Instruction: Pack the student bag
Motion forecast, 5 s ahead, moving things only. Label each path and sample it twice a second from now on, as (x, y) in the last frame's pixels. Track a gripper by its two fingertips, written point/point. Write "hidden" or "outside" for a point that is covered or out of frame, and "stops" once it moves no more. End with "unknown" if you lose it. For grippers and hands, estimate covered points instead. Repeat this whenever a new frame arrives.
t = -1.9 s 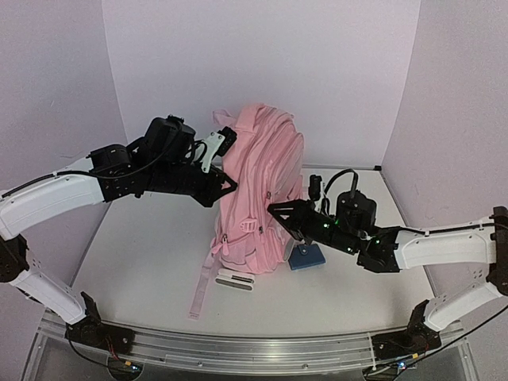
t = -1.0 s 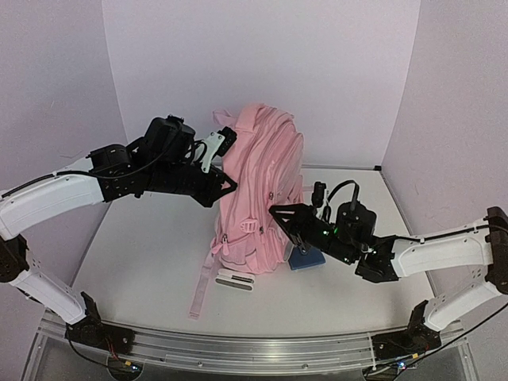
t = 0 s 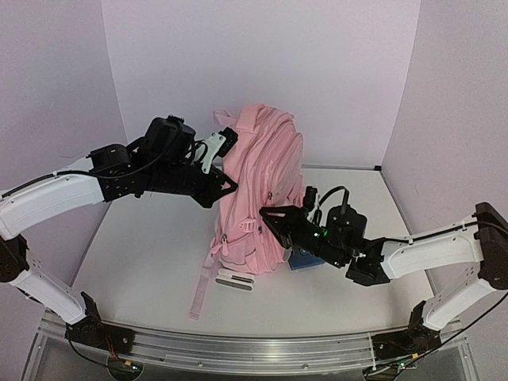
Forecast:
pink backpack: (259, 189) (259, 189) (258, 189) (258, 188) (257, 187) (257, 186) (254, 184) (253, 184) (249, 186) stops
robot's left gripper: (234, 188)/(235, 188) (234, 188)/(235, 188) (234, 187)/(235, 188) (234, 187)/(235, 187) (235, 187)/(235, 187) (236, 184)/(236, 185) (233, 184)/(234, 185) (227, 182)/(228, 183) (211, 181)/(212, 182) stops
robot's right gripper: (262, 210)/(265, 218) (265, 204)/(269, 212) (263, 199)/(265, 204) (263, 192)/(264, 194) (272, 165)/(274, 168) (282, 156)/(284, 158) (276, 149)/(276, 151) (280, 124)/(282, 134) (302, 92)/(318, 96) (266, 160)/(282, 158) (267, 163)/(277, 161)

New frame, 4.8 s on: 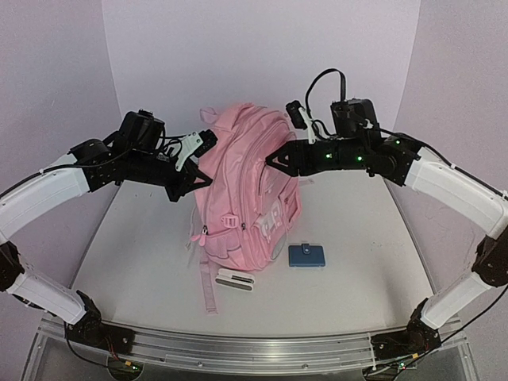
robot's left gripper: (209, 182)/(209, 183) (209, 182)/(209, 183) (208, 181)/(209, 182) (207, 180)/(208, 181) (203, 178)/(203, 179) (198, 177)/(198, 178) (195, 176)/(196, 176) stops
robot's right gripper: (268, 161)/(278, 159) (268, 163)/(275, 162) (273, 166)/(274, 165) (289, 151)/(289, 151) (308, 138)/(308, 138) (306, 158)/(306, 158) (308, 168)/(319, 169) (281, 229)/(295, 219) (243, 288)/(258, 274) (244, 293)/(258, 279) (239, 289)/(247, 279)

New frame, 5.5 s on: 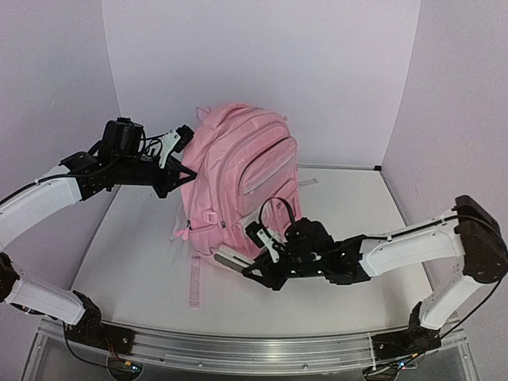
white stapler: (233, 260) (289, 142) (292, 134) (294, 133) (295, 139) (291, 148) (289, 153) (292, 159) (283, 160) (277, 158) (277, 161)
robot's left gripper: (193, 175)/(194, 176) (186, 167)/(196, 177) (175, 122)/(190, 132) (235, 126)/(244, 132) (248, 140)/(259, 143) (253, 163)/(265, 170) (260, 177)/(265, 183) (267, 186)/(267, 188) (269, 191)/(269, 193) stops
robot's right gripper: (245, 271)/(251, 265) (296, 159)/(306, 157) (298, 140)/(308, 138) (304, 144)/(314, 142) (304, 152)/(314, 149) (300, 158)/(310, 153) (299, 162)/(308, 156) (306, 172)/(315, 167) (293, 173)/(302, 167) (285, 166)/(294, 160) (291, 171)/(299, 164)

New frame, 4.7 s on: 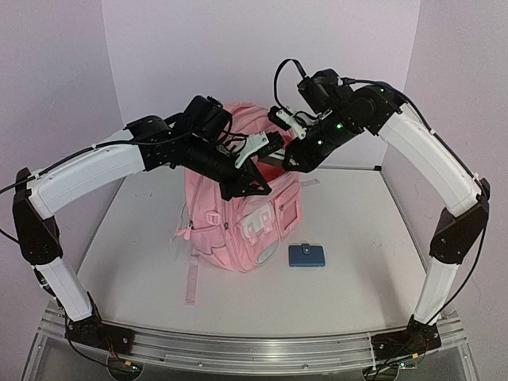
white stapler: (276, 158) (277, 162) (275, 167) (268, 173) stops
blue wallet: (306, 256) (306, 256) (306, 256) (306, 256) (306, 256) (306, 256) (306, 256) (305, 255) (301, 255) (317, 198) (308, 174)
robot's left gripper: (269, 191)/(269, 193) (269, 193)/(270, 195) (269, 194)/(269, 196) (264, 184)/(265, 185) (240, 157)/(249, 165) (235, 160)/(246, 166) (236, 162)/(246, 168) (235, 161)/(246, 167) (235, 162)/(246, 168) (243, 148)/(251, 152) (258, 155)/(263, 157)
robot's right gripper: (286, 167)/(294, 160) (297, 172)/(305, 165) (284, 172)/(302, 156) (289, 146)/(320, 128) (329, 161)/(361, 163) (319, 246)/(340, 250) (316, 250)/(327, 253) (315, 255)/(322, 257) (318, 250)/(318, 250) (333, 195)/(333, 195) (333, 164)/(333, 164)

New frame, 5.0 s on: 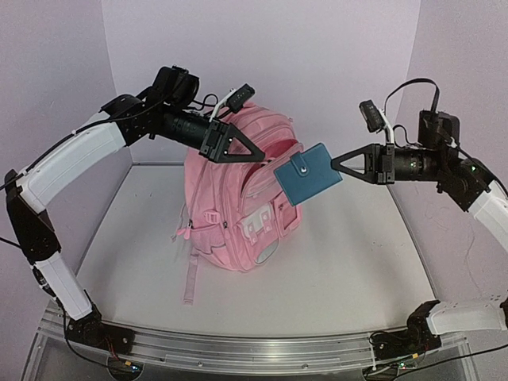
blue wallet: (308, 174) (273, 177) (268, 158) (262, 137) (268, 140) (276, 157) (267, 165) (256, 173) (254, 175) stops
robot's left gripper: (258, 155)/(263, 157) (262, 164)/(264, 164) (263, 167)/(263, 167) (254, 136)/(255, 136) (261, 139)/(262, 140) (270, 150)/(271, 151) (263, 152)/(267, 155) (259, 154)/(271, 165) (218, 123)/(240, 134) (185, 130)/(213, 144) (189, 145)/(205, 152)
robot's right gripper: (333, 164)/(333, 164) (298, 162)/(298, 162) (294, 161)/(294, 160) (307, 132)/(328, 136) (318, 135)/(340, 140) (319, 140)/(342, 147) (321, 143)/(345, 151) (318, 151)/(343, 158) (312, 160)/(327, 175) (308, 151)/(308, 170) (300, 150)/(295, 167)

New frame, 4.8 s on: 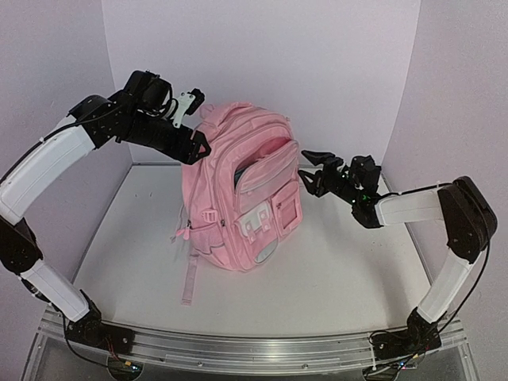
pink backpack: (240, 187) (240, 186) (240, 186) (235, 186) (230, 185) (224, 183) (222, 182) (216, 184) (214, 185) stops
blue wallet: (253, 175) (251, 174) (249, 174) (242, 172) (233, 171) (224, 170) hidden hidden hidden hidden hidden
robot's left gripper: (185, 142)/(208, 153) (192, 146)/(204, 151) (198, 148)/(201, 150) (198, 148)/(200, 150) (176, 145)/(177, 146) (173, 135)/(173, 136) (173, 133)/(174, 134) (169, 127)/(170, 128) (168, 128)/(169, 128) stops
robot's right gripper: (303, 153)/(299, 171) (298, 147)/(293, 160) (298, 139)/(296, 143) (302, 130)/(302, 131) (311, 133)/(319, 142) (284, 145)/(298, 143) (269, 151)/(279, 144) (251, 161)/(251, 161) (280, 164)/(293, 156) (261, 174)/(276, 177) (254, 180)/(276, 187)

